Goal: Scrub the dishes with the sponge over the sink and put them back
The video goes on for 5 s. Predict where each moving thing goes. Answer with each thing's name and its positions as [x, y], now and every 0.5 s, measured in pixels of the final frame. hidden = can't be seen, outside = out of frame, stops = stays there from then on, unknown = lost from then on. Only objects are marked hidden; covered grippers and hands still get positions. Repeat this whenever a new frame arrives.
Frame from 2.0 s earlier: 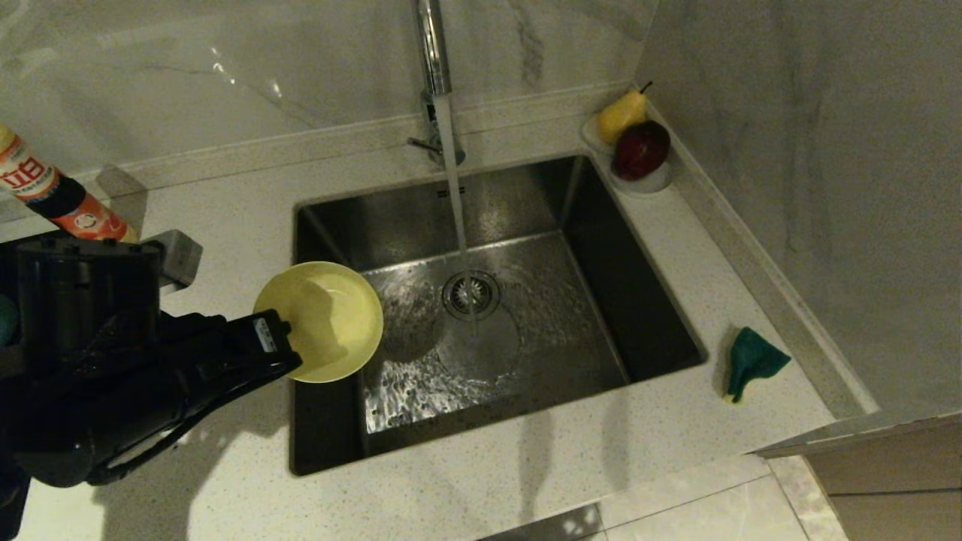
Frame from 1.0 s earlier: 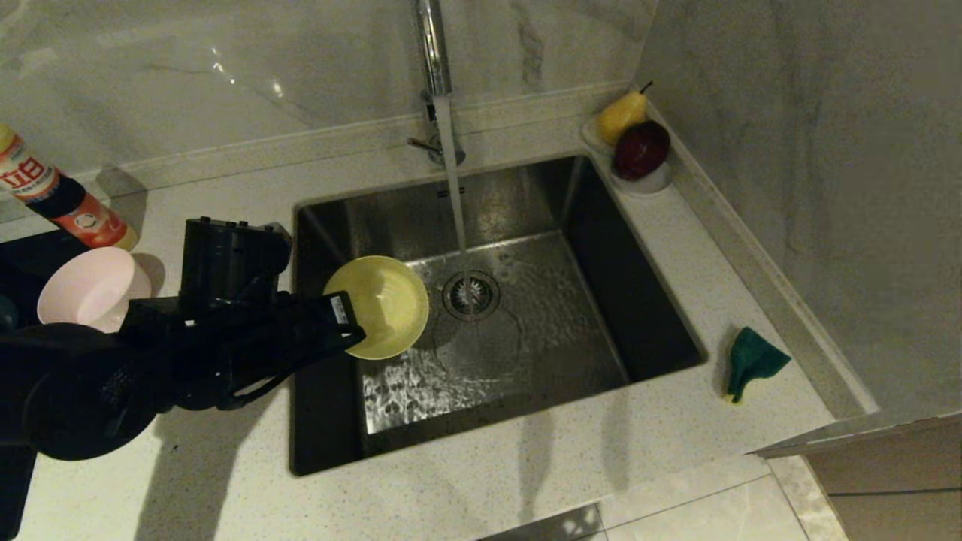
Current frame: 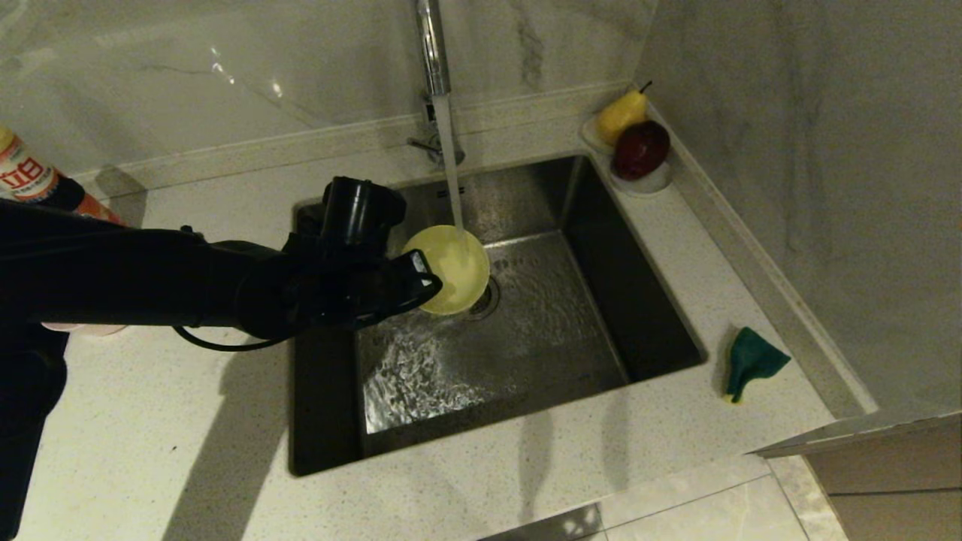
yellow bowl: [445, 269] [447, 274] [449, 278] [448, 280] [405, 228] [366, 154] [321, 90] [302, 107] [299, 164] [268, 224] [208, 272]
robot's left gripper: [414, 280] [427, 284] [432, 300] [417, 297] [373, 242] [323, 158] [272, 90] [244, 90] [259, 164] [178, 257] [67, 343]

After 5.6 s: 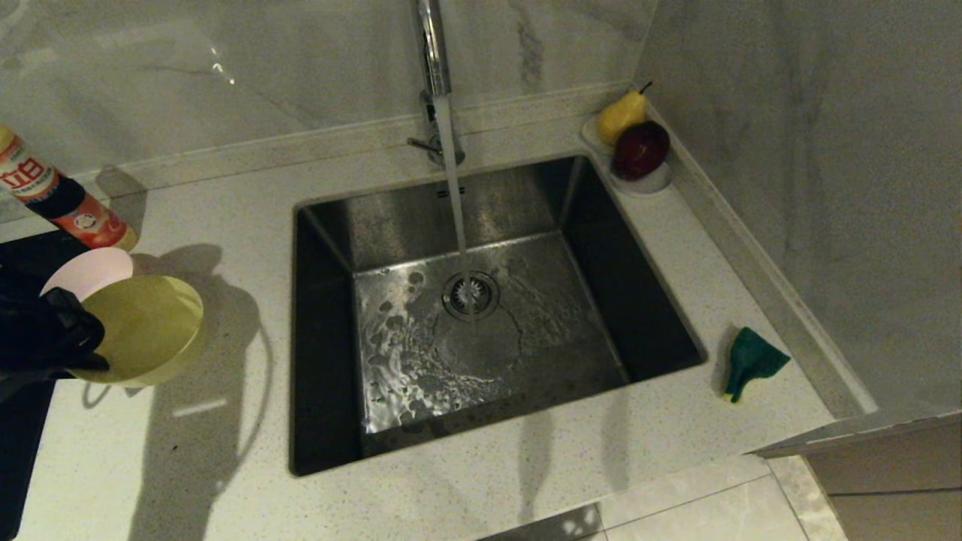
yellow bowl: [135, 331] [145, 335] [153, 340] [150, 345] stops
robot's left gripper: [77, 358] [112, 368] [101, 365] [95, 365] [88, 367] [35, 297] outside [190, 121] [331, 169] [384, 188] [399, 197]

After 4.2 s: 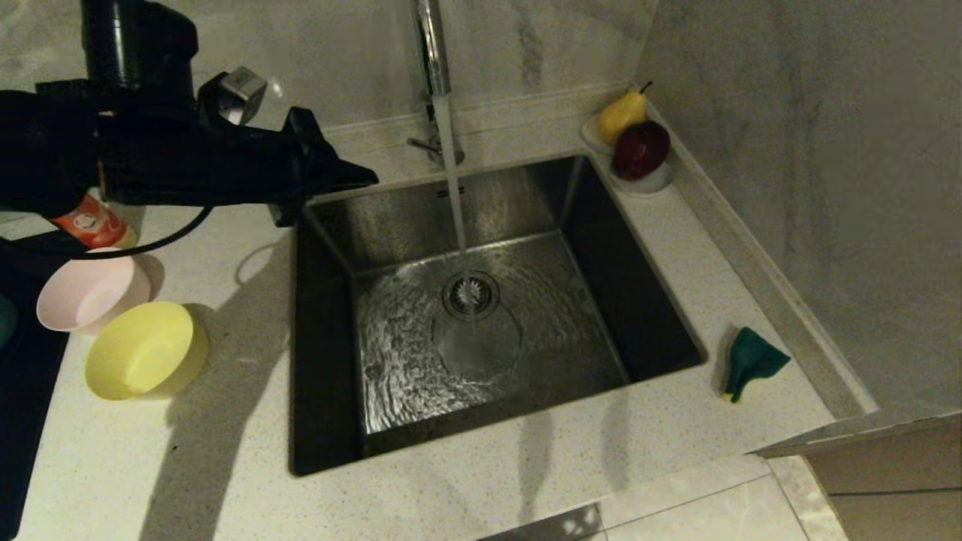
robot's left gripper: [363, 170] [390, 196] [403, 190] [411, 173] [412, 160] [413, 144] [415, 137] [408, 137] [404, 145] [403, 139] [404, 124]

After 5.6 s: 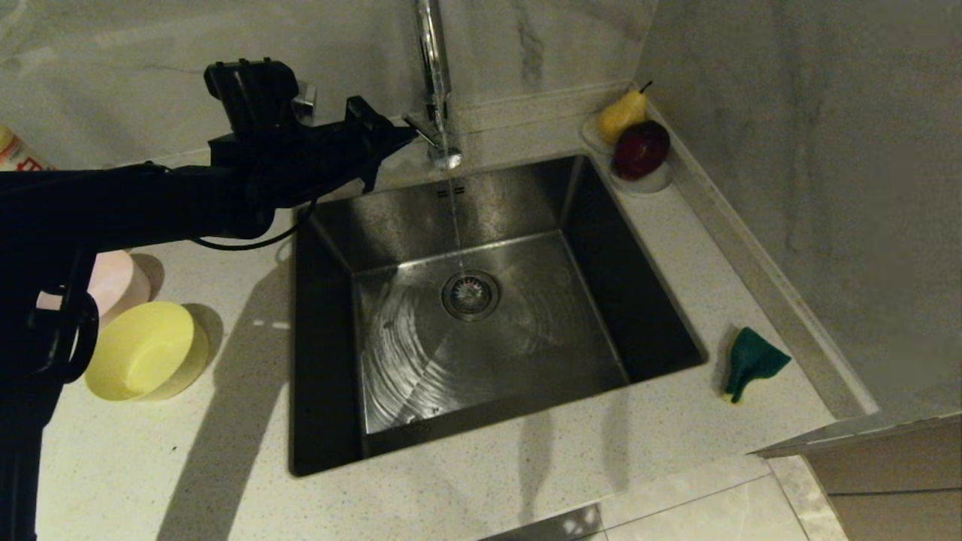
robot's left gripper: [408, 130] [406, 126] [402, 117] [384, 109] [410, 116] [426, 135] [415, 133] [405, 134] [326, 147] [135, 165] outside

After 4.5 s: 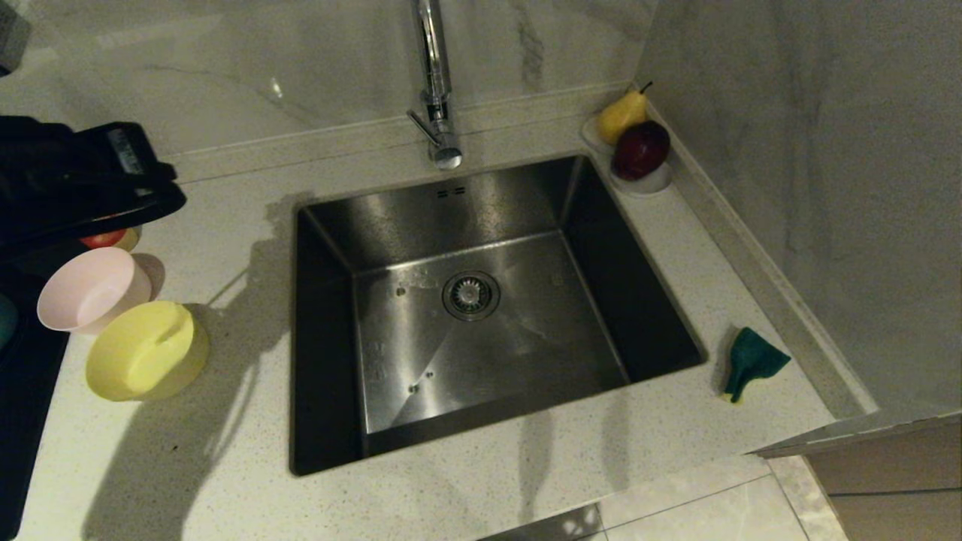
pink bowl: [95, 292] [95, 292] [95, 292] [95, 292] [94, 292] [94, 292] [89, 297] [73, 300] [44, 274] [62, 272] [115, 324]
robot's left gripper: [152, 161] outside outside [4, 304] outside [11, 335] [15, 336] [6, 326] outside outside [41, 343]

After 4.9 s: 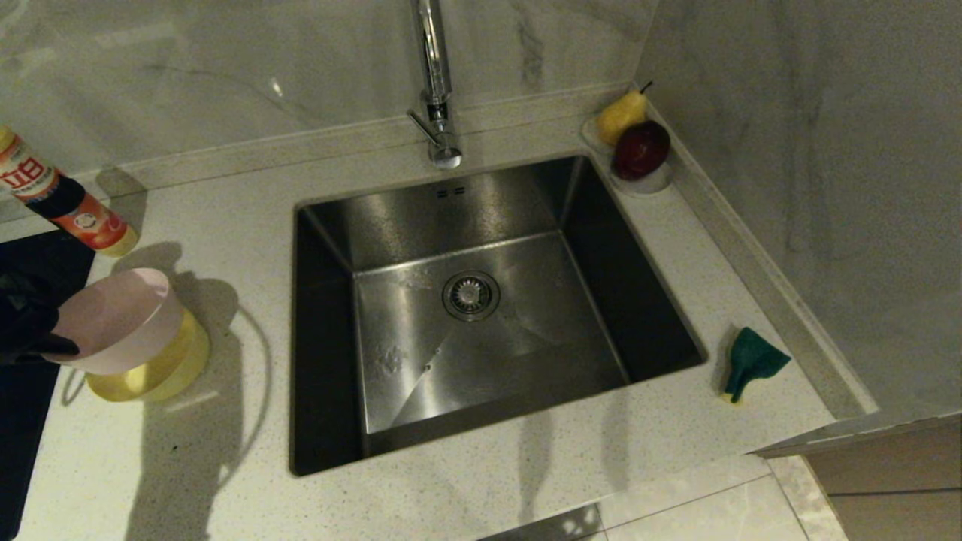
pink bowl: [114, 322] [119, 340] stops
robot's left gripper: [37, 341] [45, 360] [45, 360] [44, 344] outside outside outside outside outside outside outside

